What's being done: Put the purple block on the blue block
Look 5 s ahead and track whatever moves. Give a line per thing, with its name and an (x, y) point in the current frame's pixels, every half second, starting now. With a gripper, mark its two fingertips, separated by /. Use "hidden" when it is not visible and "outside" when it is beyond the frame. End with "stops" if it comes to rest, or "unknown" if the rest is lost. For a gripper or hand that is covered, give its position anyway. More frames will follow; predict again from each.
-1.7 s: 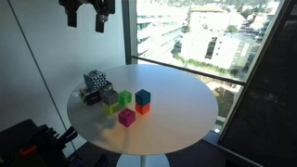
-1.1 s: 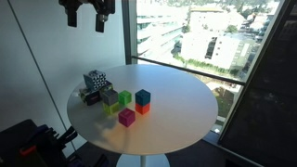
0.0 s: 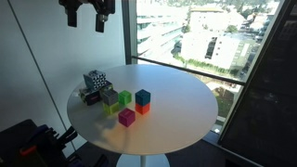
gripper: (98, 33)/(73, 28) (97, 37)/(72, 32) (101, 44)/(77, 40) (104, 49)/(83, 44) (109, 45)/(90, 41) (109, 46)/(90, 42) (110, 53)/(92, 48) (109, 64)/(94, 59) (110, 73)/(97, 68) (111, 82)/(98, 77) (111, 89)/(98, 83)

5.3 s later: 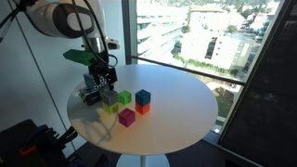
grey block: (110, 97) (110, 97) (110, 97) (110, 97) (109, 97) (109, 96) (112, 91) (119, 84) (125, 82) (131, 81) (135, 80)
gripper: (111, 90)/(99, 84) (114, 91)/(102, 86) (116, 94)/(105, 89) (116, 98)/(106, 93) (114, 99)/(108, 95) (112, 97)/(106, 94) (116, 92)/(110, 89) (122, 84)/(115, 81) (128, 80)/(121, 78) (136, 80)/(128, 77) (141, 80)/(133, 77)

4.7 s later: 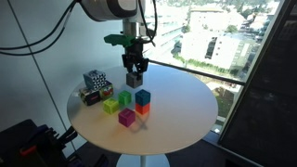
grey block: (134, 80) (135, 80) (136, 80) (138, 81) (141, 83) (142, 85) (143, 88) stops
gripper: (139, 80)/(131, 78) (141, 80)/(133, 77) (141, 80)/(133, 78) (143, 81)/(136, 78) (146, 83)/(139, 80) (147, 86)/(140, 83) (147, 88)/(140, 85) (150, 87)/(138, 82) (151, 77)/(138, 73) (147, 67)/(132, 63) (136, 59)/(121, 55)

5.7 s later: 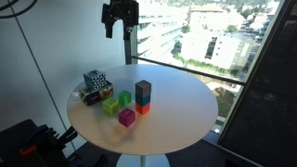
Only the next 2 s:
gripper: (126, 40)/(110, 38) (121, 24)/(104, 23) (125, 12)/(106, 11) stops

